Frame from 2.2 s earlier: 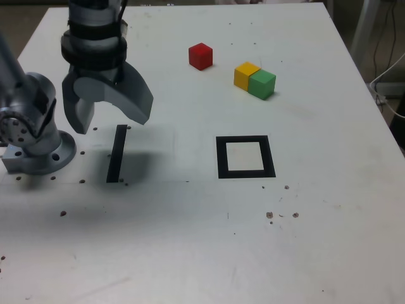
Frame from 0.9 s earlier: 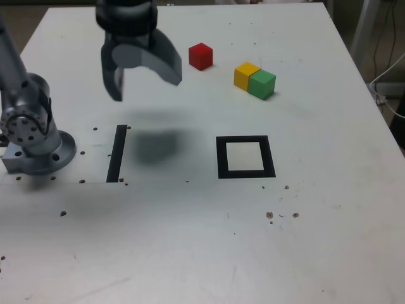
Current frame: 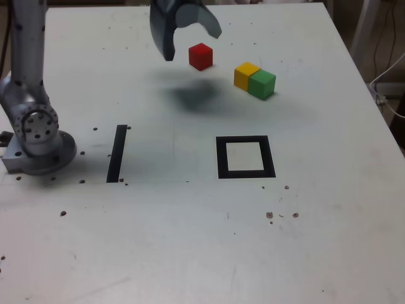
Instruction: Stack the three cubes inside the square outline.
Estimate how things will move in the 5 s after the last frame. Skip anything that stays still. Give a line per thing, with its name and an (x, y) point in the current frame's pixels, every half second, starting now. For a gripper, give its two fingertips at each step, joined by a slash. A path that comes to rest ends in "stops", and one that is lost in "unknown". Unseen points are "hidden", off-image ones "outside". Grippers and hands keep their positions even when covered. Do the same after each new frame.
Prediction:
red cube: (201, 56) (201, 56) (201, 56) (200, 56) (199, 57) (200, 63) (205, 74) (211, 85) (220, 103) (235, 128) (243, 138)
gripper: (211, 52)/(168, 55) (221, 59)/(183, 61) (221, 63)/(187, 64) (212, 69)/(189, 69) (204, 67)/(193, 67) (204, 67)/(193, 66) (210, 60)/(197, 59) (222, 78)/(207, 76) (226, 120)/(210, 117) (242, 139)/(225, 136) (249, 154)/(232, 151)

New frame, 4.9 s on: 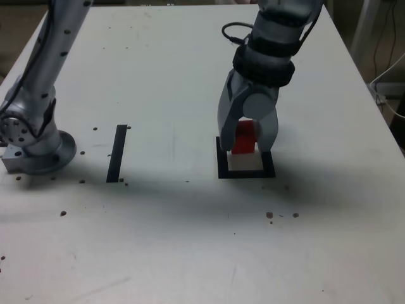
red cube: (243, 137) (244, 142) (245, 147) (246, 151) stops
gripper: (248, 150)/(232, 147) (251, 161)/(234, 157) (284, 170)/(232, 159) (281, 145)/(228, 137) (269, 103)/(219, 101) (260, 73)/(216, 76) (265, 69)/(227, 71) (266, 79)/(233, 79) (253, 85)/(236, 85) (248, 82)/(238, 82) (248, 80)/(237, 81)

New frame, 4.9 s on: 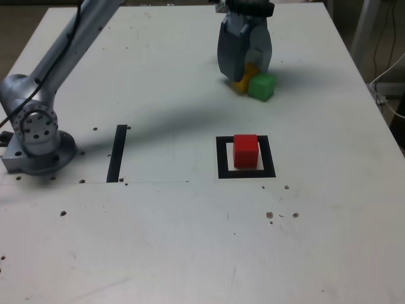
yellow cube: (246, 78) (246, 68) (248, 74) (246, 95) (240, 116) (243, 126) (247, 132) stops
gripper: (248, 81)/(238, 82) (247, 72)/(236, 73) (251, 76)/(238, 76) (249, 101)/(234, 99) (242, 121)/(226, 118) (246, 132)/(230, 128) (256, 138)/(234, 134) (284, 144)/(231, 134) (274, 109)/(223, 104) (279, 81)/(235, 82) (283, 85)/(247, 87)

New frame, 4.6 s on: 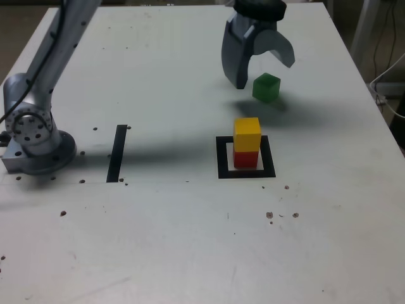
green cube: (266, 88) (266, 89) (265, 89) (260, 91) (256, 89) (253, 86) (250, 101) (248, 113) stops
gripper: (280, 82)/(239, 83) (282, 88)/(248, 89) (268, 97)/(251, 98) (262, 97)/(251, 97) (260, 93)/(249, 93) (255, 84)/(240, 83) (256, 110)/(239, 109) (253, 121)/(235, 118) (289, 127)/(232, 119) (280, 94)/(220, 91) (214, 95)/(154, 91)

